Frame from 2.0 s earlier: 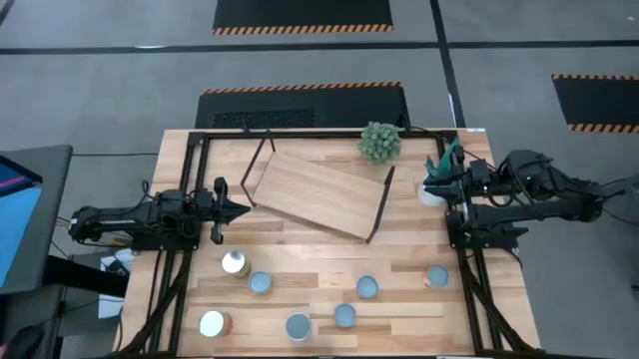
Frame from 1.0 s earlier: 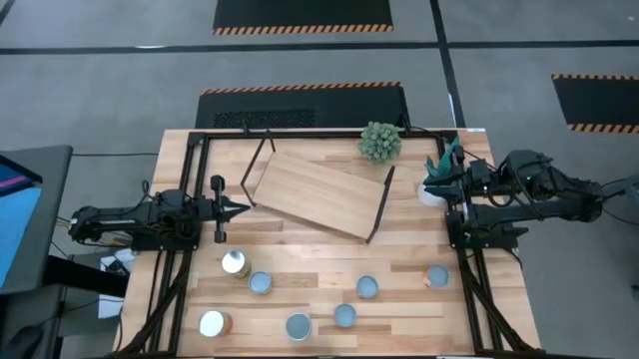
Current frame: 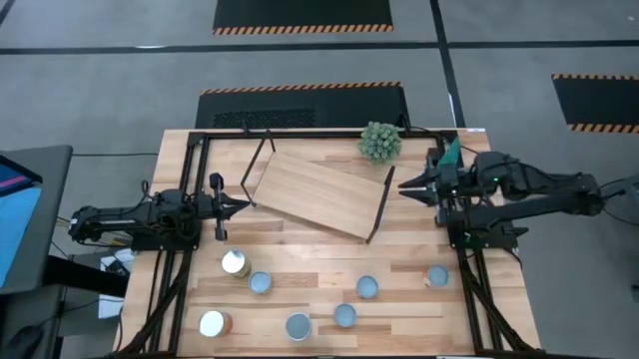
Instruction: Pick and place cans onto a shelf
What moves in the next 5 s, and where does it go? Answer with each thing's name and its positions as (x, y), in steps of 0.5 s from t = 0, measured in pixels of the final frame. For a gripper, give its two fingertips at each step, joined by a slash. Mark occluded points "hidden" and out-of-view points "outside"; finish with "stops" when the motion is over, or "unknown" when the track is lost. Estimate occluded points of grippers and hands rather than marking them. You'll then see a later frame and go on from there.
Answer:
small pink-labelled can: (436, 276) (436, 276) (436, 276) (436, 276) (436, 276) (436, 276) hidden hidden hidden hidden (369, 254)
robot's left gripper: (250, 204)/(250, 204) (215, 182)/(215, 182) (230, 183)/(230, 183) (264, 180)/(264, 180) (292, 178)/(292, 178) (279, 199)/(279, 199) stops
robot's right gripper: (397, 193)/(396, 185) (364, 166)/(366, 159) (365, 161)/(367, 154) (372, 206)/(371, 198) (387, 252)/(385, 246) (411, 264)/(413, 259) (425, 281)/(428, 276) (434, 291)/(437, 287) (430, 290)/(434, 285) (418, 282)/(419, 282) (373, 264)/(373, 264)

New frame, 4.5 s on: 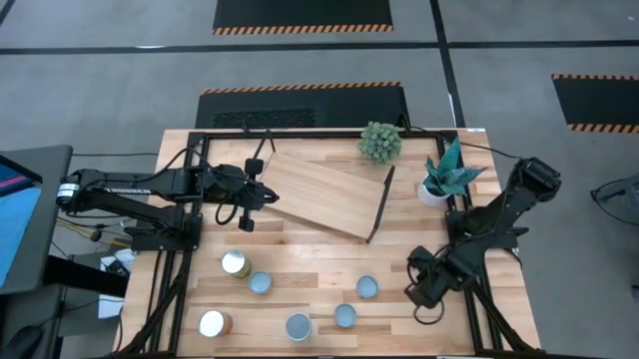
small pink-labelled can: hidden (369, 254) (349, 187) hidden hidden hidden hidden hidden hidden (339, 196) (339, 196)
robot's left gripper: (278, 197)/(278, 197) (278, 198)/(278, 198) (277, 198)/(277, 198) (277, 198)/(277, 198) (277, 197)/(277, 197) (277, 197)/(277, 197) (277, 197)/(277, 197) (277, 197)/(277, 197) (274, 199)/(274, 199) (272, 236)/(272, 236) (259, 261)/(259, 261)
robot's right gripper: (418, 282)/(419, 282) (373, 264)/(373, 264) (350, 193)/(350, 193) (342, 180)/(343, 180) (338, 190)/(338, 190) (339, 189)/(339, 188) (340, 194)/(340, 192) (339, 195)/(340, 191) (348, 244)/(347, 239) (372, 255)/(373, 251) (392, 242)/(394, 239)

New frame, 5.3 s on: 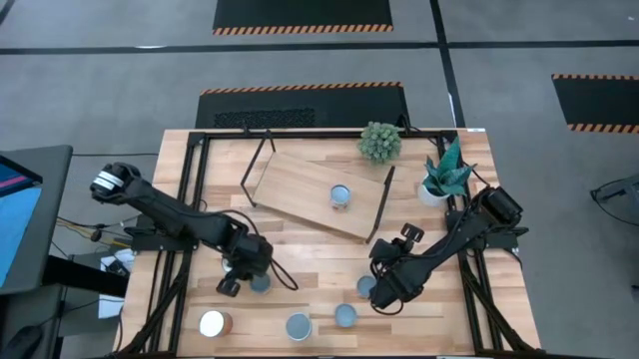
short yellow-labelled can: (261, 283) (281, 267) (288, 262) (289, 262) (289, 262) (289, 262) (289, 262) (292, 257) (300, 242) (310, 208) (311, 202)
robot's left gripper: (250, 280)/(250, 280) (291, 258)/(291, 258) (266, 260)/(266, 260) (282, 273)/(282, 273) (295, 255)/(295, 256) (291, 244)/(287, 253) (291, 246)/(287, 254) (291, 249)/(291, 249) (306, 232)/(306, 232) (312, 193)/(312, 193) (313, 190)/(312, 191)

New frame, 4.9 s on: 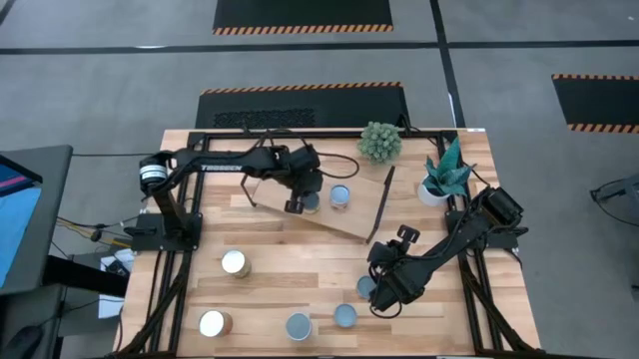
tall green-labelled can: (237, 264) (237, 264) (237, 264) (237, 264) (237, 264) (237, 265) (237, 266) (240, 263) (252, 245) (271, 208) (282, 177)
robot's left gripper: (312, 192)/(312, 192) (315, 187)/(314, 191) (290, 189)/(289, 195) (244, 235)/(243, 239) (230, 243)/(231, 247) (230, 247)/(230, 251) (231, 251)/(231, 255) (235, 252)/(235, 255) (250, 236)/(250, 236) (270, 193)/(270, 193) (283, 160)/(283, 160)

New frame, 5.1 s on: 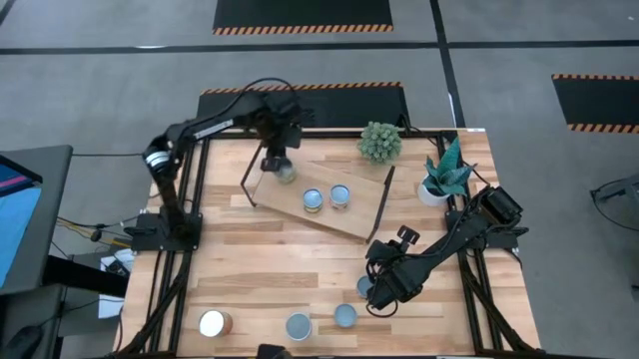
robot's left gripper: (284, 159)/(284, 159) (286, 157)/(286, 159) (284, 179)/(283, 183) (242, 230)/(240, 236) (218, 271)/(218, 276) (212, 292)/(211, 298) (211, 300)/(210, 306) (214, 307)/(213, 314) (214, 310)/(214, 316) (215, 308)/(214, 313) (223, 298)/(223, 298)

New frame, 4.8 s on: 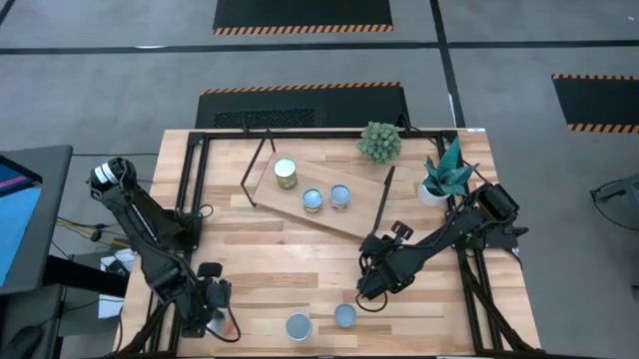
tall orange-labelled can: (219, 322) (228, 308) (247, 278) (260, 245) (272, 211) (278, 193) (278, 189) (278, 193) hidden hidden hidden
robot's left gripper: (216, 309)/(216, 309) (231, 290)/(231, 290) (246, 267)/(246, 267) (273, 221)/(273, 221) (276, 191)/(276, 191) (277, 178)/(277, 178) (277, 177)/(277, 177) (277, 172)/(276, 174) (277, 208)/(277, 210) (274, 217)/(273, 220) (273, 202)/(273, 203)
robot's right gripper: (378, 242)/(380, 238) (379, 243)/(381, 240) (379, 244)/(382, 240) (380, 244)/(382, 241) (381, 244)/(383, 241) (381, 246)/(383, 243) (382, 247)/(384, 244) (382, 248)/(384, 245) (383, 249)/(385, 246) (385, 256)/(387, 253) (384, 257)/(386, 254)

